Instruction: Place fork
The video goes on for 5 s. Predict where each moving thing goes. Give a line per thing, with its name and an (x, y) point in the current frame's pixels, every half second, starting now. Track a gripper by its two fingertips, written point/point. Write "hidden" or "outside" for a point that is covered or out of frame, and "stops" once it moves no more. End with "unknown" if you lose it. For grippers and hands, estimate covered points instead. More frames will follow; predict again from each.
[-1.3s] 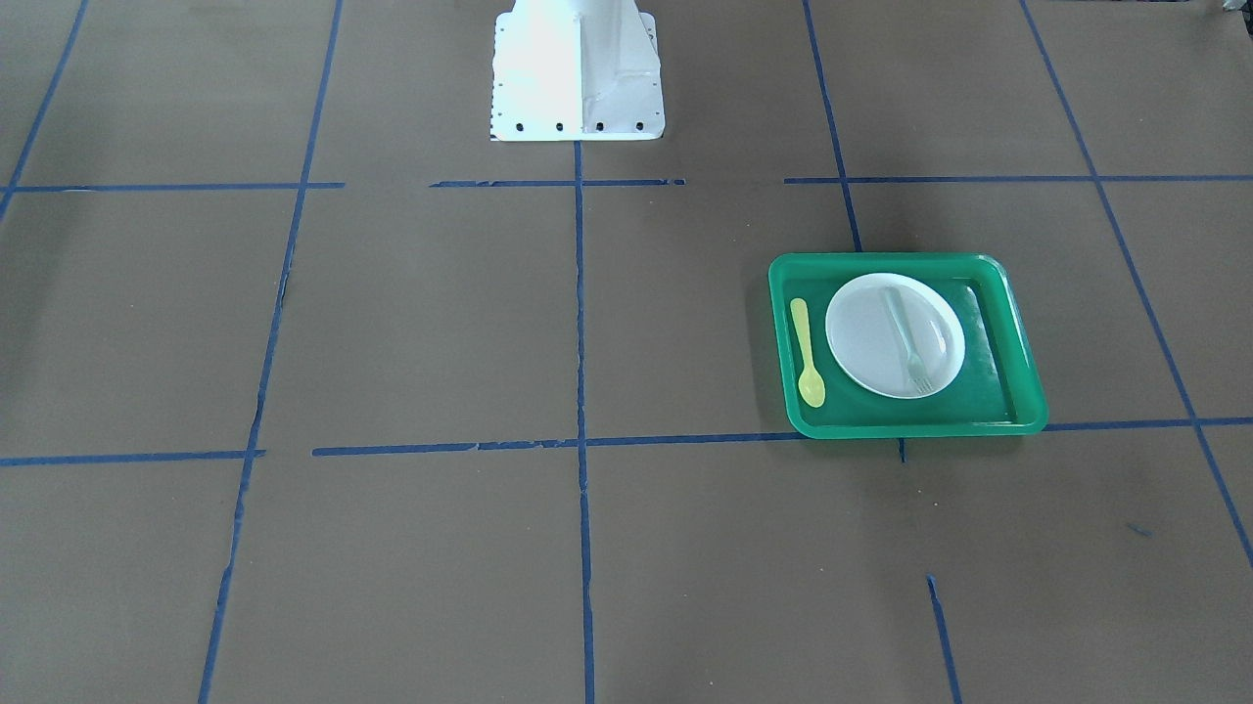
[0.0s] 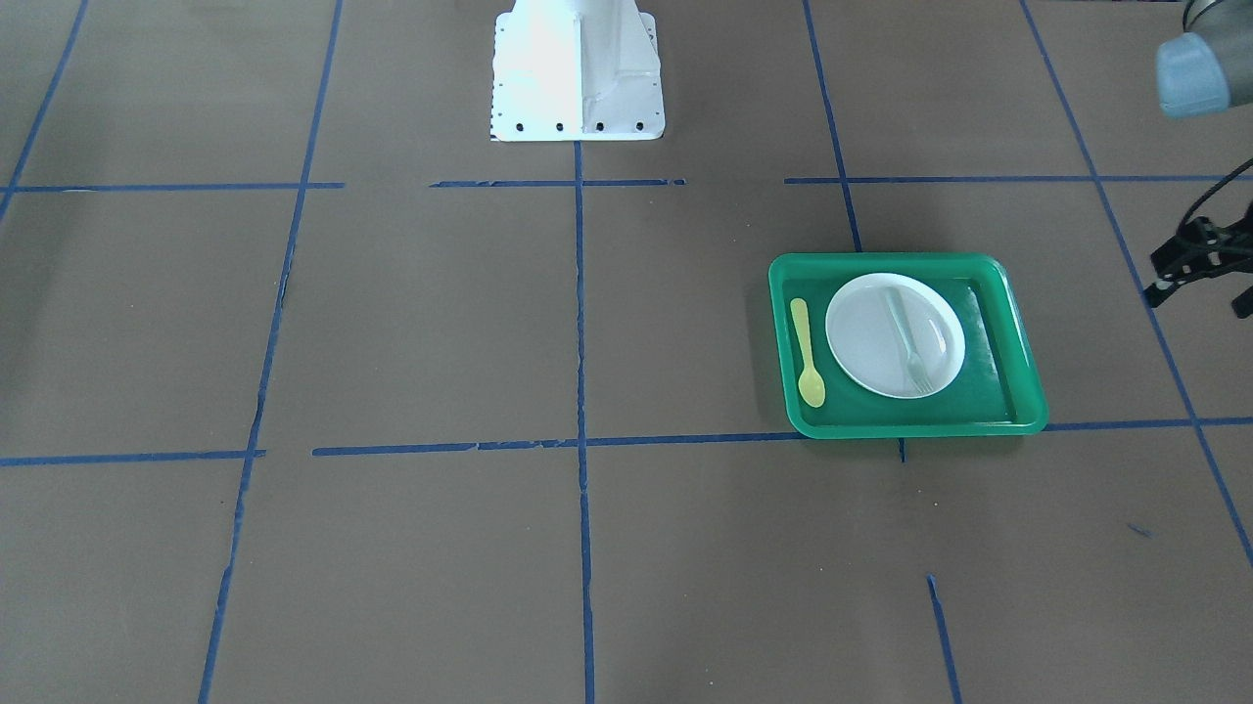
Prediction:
pale green plastic fork: (908, 336) (908, 336) (908, 336) (908, 336) (909, 337) (910, 340) (920, 343) (953, 344) (986, 345) (1002, 346) (998, 347)
robot's left gripper: (1231, 311)/(1152, 300) (1028, 327)/(961, 323) (951, 321)/(892, 324) (924, 322)/(876, 326) (916, 323)/(875, 326) (902, 324)/(885, 325) (903, 319)/(889, 320) (961, 316)/(947, 317) (994, 323)/(979, 323) (996, 325)/(981, 326) (1046, 324)/(982, 323)

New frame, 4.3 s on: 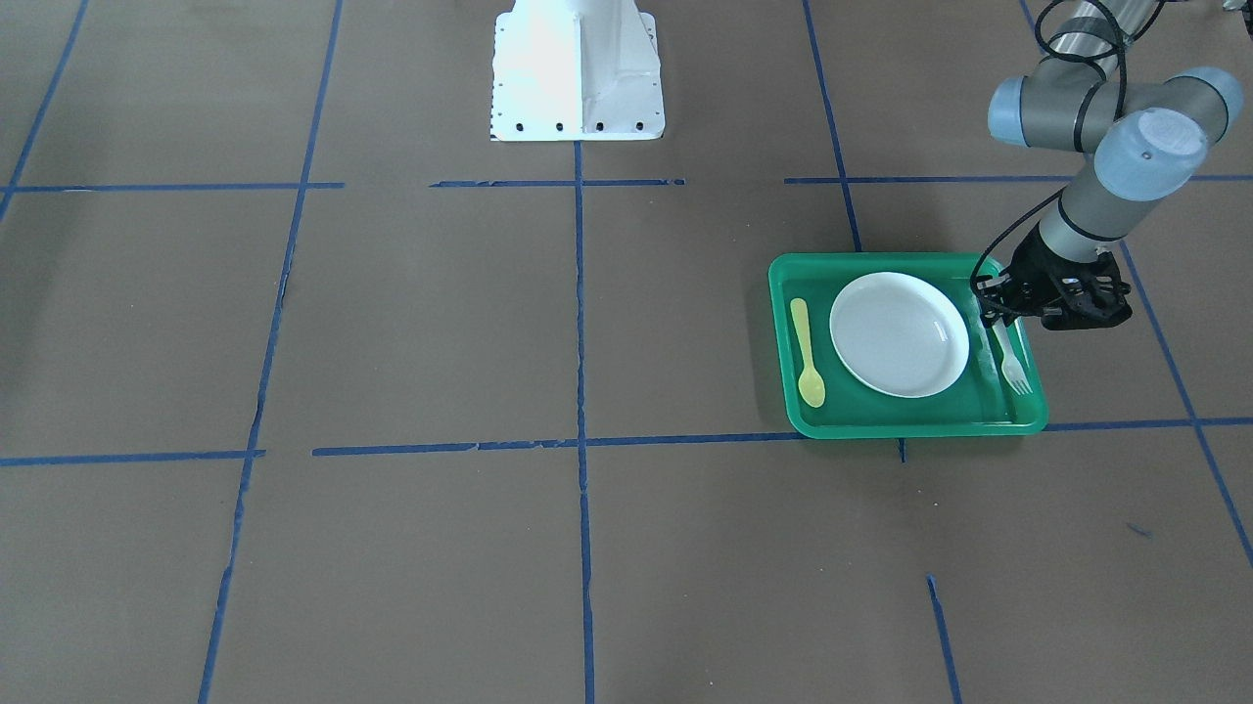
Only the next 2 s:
robot's left gripper: (996, 325)/(981, 325) (1011, 323)/(967, 324) (1147, 326)/(1076, 319) outside outside

